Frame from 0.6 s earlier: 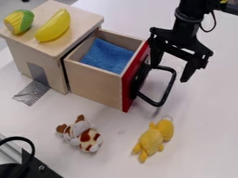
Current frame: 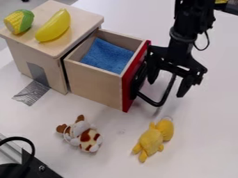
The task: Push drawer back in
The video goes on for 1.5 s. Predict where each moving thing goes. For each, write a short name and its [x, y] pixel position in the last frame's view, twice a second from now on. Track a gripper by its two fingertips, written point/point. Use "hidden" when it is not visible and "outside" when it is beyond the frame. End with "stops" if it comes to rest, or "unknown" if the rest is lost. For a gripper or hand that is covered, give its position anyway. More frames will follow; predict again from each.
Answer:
wooden drawer with red front: [109, 71] [107, 71] [104, 71] [93, 69]
black robot gripper: [151, 83]/[179, 97] [149, 100]/[170, 110] [146, 113]/[154, 118] [133, 113]/[141, 119]

